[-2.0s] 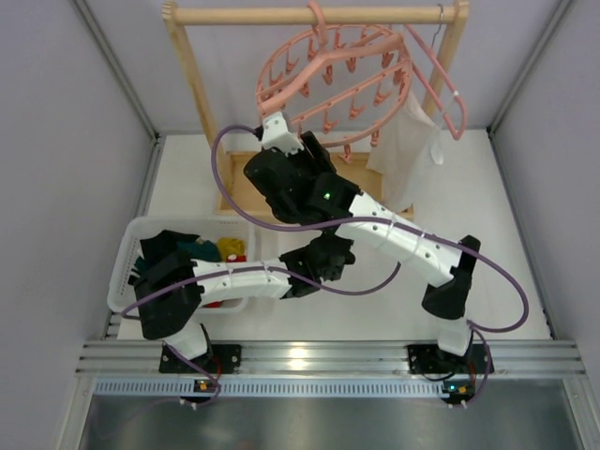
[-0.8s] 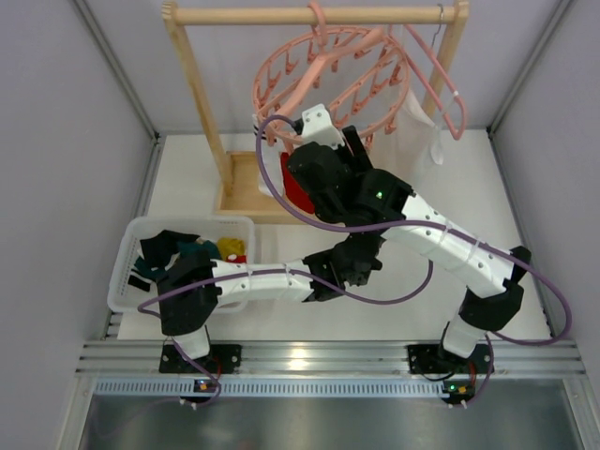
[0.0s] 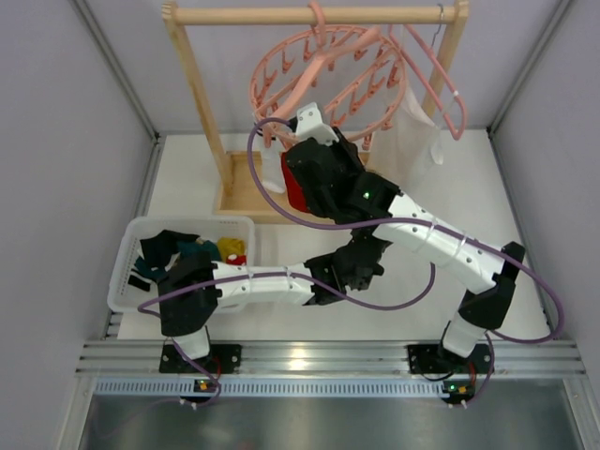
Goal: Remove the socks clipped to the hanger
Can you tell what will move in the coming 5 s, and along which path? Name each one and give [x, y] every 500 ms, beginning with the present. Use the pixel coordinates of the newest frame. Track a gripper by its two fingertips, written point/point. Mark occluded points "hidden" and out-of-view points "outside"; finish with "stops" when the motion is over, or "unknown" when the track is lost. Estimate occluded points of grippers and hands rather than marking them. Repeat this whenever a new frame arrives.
red Santa sock: [296, 182] [285, 179] [276, 175] [279, 172] [268, 172] [266, 169] [268, 165] [266, 164] [266, 162] [270, 165] [314, 182]
white sock with black stripes: [271, 159] [260, 154] [257, 151] [261, 150] [259, 150] [262, 150] [262, 149] [263, 149] [262, 146] [261, 145] [274, 158]
black sock: hidden [306, 258] [279, 254] [223, 247] [181, 262] stops
robot's left gripper: [380, 208]/[380, 208] [328, 234]/[328, 234] [275, 242]/[275, 242] [205, 223]/[205, 223] [160, 245]/[176, 232] [209, 214]/[236, 200] [249, 186]/[272, 191] [255, 160]/[278, 173] [262, 156]/[277, 166] [272, 165]/[272, 165] [321, 196]/[322, 196]
robot's right gripper: [348, 147]/[353, 145] [332, 158]/[356, 148] [333, 170]/[376, 152] [335, 184]/[376, 165] [329, 193]/[368, 173] [329, 202]/[367, 181] [340, 221]/[372, 193] [334, 241]/[359, 208] [329, 246]/[351, 210] [330, 244]/[353, 209] [366, 192]/[403, 168]

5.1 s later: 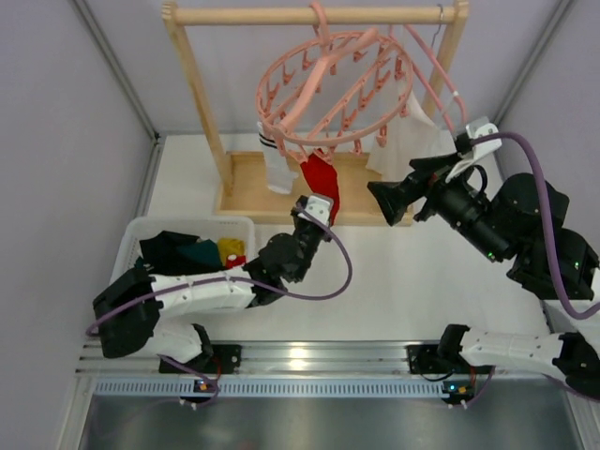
pink round clip hanger: [334, 88] [324, 85] [325, 85] [324, 85] [322, 84] [320, 84] [320, 85] stops
red Santa sock: [322, 185] [349, 195] [353, 195] [356, 195] [347, 204] [308, 235] [261, 267] [216, 253] [207, 250] [190, 243] [198, 244]
white sock with black stripes: [277, 160] [273, 183] [277, 186] [281, 181] [289, 181] [280, 177] [285, 179] [274, 181] [272, 174] [269, 175] [272, 169]
robot's left gripper: [329, 196]/[329, 196] [355, 194]/[355, 194] [360, 197]/[360, 197] [362, 198]/[362, 198] [362, 200]/[362, 200] [326, 223]/[326, 223] [277, 244]/[277, 244] [214, 225]/[214, 225] [194, 235]/[226, 221] [249, 206]/[279, 208] [262, 178]/[289, 187]
robot's right gripper: [368, 182]/[408, 161] [324, 163]/[356, 147] [325, 164]/[351, 148] [322, 163]/[345, 148] [333, 152]/[337, 149] [326, 155]/[336, 148] [310, 168]/[346, 146] [319, 173]/[356, 153] [325, 179]/[362, 159] [348, 201]/[384, 180] [352, 220]/[383, 195]

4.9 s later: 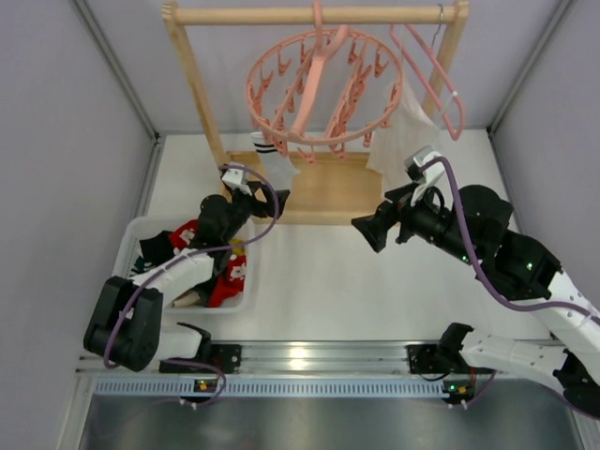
white sock with black stripes: [274, 169] [260, 172] [274, 181] [308, 191] [327, 212] [331, 216] [331, 216] [332, 216] [333, 216] [334, 217] [326, 231]
robot's left gripper: [261, 183]/[288, 190] [273, 166]/[283, 170] [292, 177]/[292, 177] [310, 197]/[310, 197] [321, 202]/[321, 202] [326, 200]/[327, 200] [330, 202]/[330, 202] [332, 203]/[332, 203] [334, 203]/[334, 203] [337, 203]/[337, 203] [317, 225]/[318, 225]
robot's right gripper: [353, 219]/[385, 194] [349, 226]/[378, 200] [342, 212]/[372, 186] [327, 155]/[360, 132] [292, 167]/[323, 149] [314, 163]/[343, 150] [323, 158]/[350, 146] [324, 153]/[349, 144] [324, 155]/[347, 146] [335, 148]/[343, 146] [325, 151]/[345, 144]

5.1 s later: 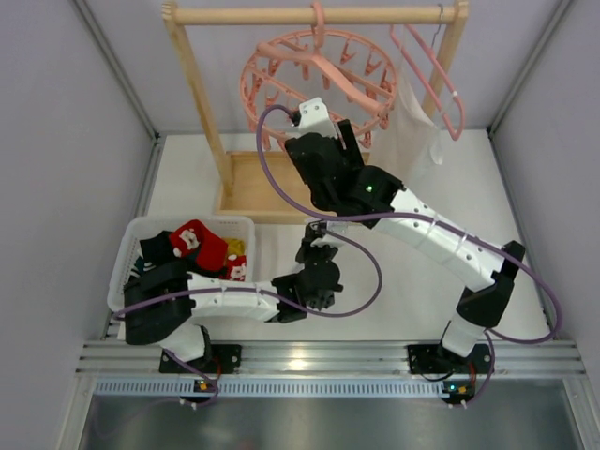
white sock with black stripes: [323, 236] [292, 244] [263, 236] [236, 235] [225, 258] [228, 257] stops
robot's left gripper: [309, 226]/[310, 226] [276, 231]/[277, 231] [263, 223]/[263, 223] [231, 227]/[231, 227] [219, 240]/[220, 240] [201, 243]/[236, 236] [185, 218]/[225, 217] [169, 222]/[206, 216] [173, 228]/[210, 224] stops
robot's right gripper: [315, 155]/[346, 144] [326, 185]/[368, 171] [334, 195]/[375, 182] [338, 198]/[378, 184] [341, 202]/[380, 189] [352, 206]/[391, 192] [380, 225]/[420, 216] [417, 231]/[460, 229] [424, 234]/[468, 233] stops

